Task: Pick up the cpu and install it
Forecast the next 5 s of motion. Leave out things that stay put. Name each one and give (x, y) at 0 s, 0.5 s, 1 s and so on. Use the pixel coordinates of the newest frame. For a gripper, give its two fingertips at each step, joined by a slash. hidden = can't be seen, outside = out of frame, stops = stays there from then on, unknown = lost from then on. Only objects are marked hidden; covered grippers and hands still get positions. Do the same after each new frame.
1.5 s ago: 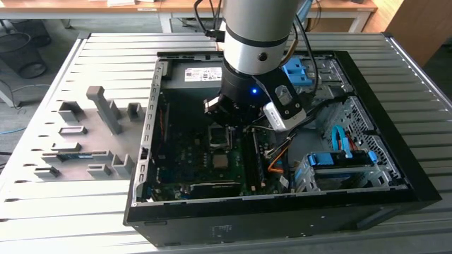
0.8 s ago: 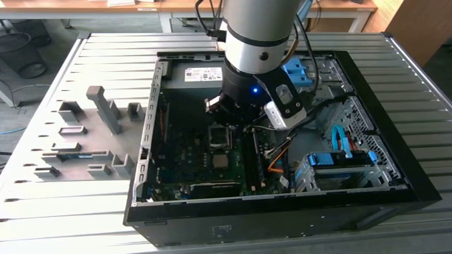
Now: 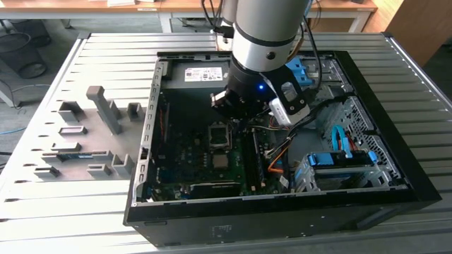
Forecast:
gripper: (241, 127)/(241, 127) (249, 127)/(249, 127) (250, 128)/(250, 128) (250, 131)/(250, 131) (249, 133)/(249, 133) (249, 132)/(248, 132) (248, 129)/(248, 129) (247, 126)/(247, 126) (244, 127)/(244, 127) (242, 128)/(242, 128) (241, 128)/(240, 128)

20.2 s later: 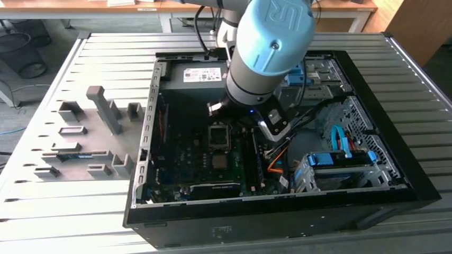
gripper: (233, 119)/(233, 119) (236, 119)/(236, 119) (238, 123)/(238, 123) (239, 128)/(239, 128) (239, 127)/(239, 127) stops

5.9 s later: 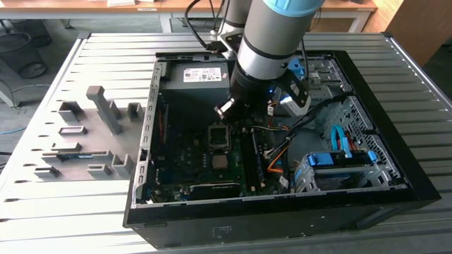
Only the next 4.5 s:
gripper: (237, 126)/(237, 126) (236, 127)/(236, 127) (235, 128)/(235, 128) (235, 129)/(235, 129) (235, 130)/(235, 130) (234, 127)/(234, 127) (234, 121)/(233, 121) (234, 118)/(234, 118) (236, 118)/(236, 118) (238, 113)/(238, 113)

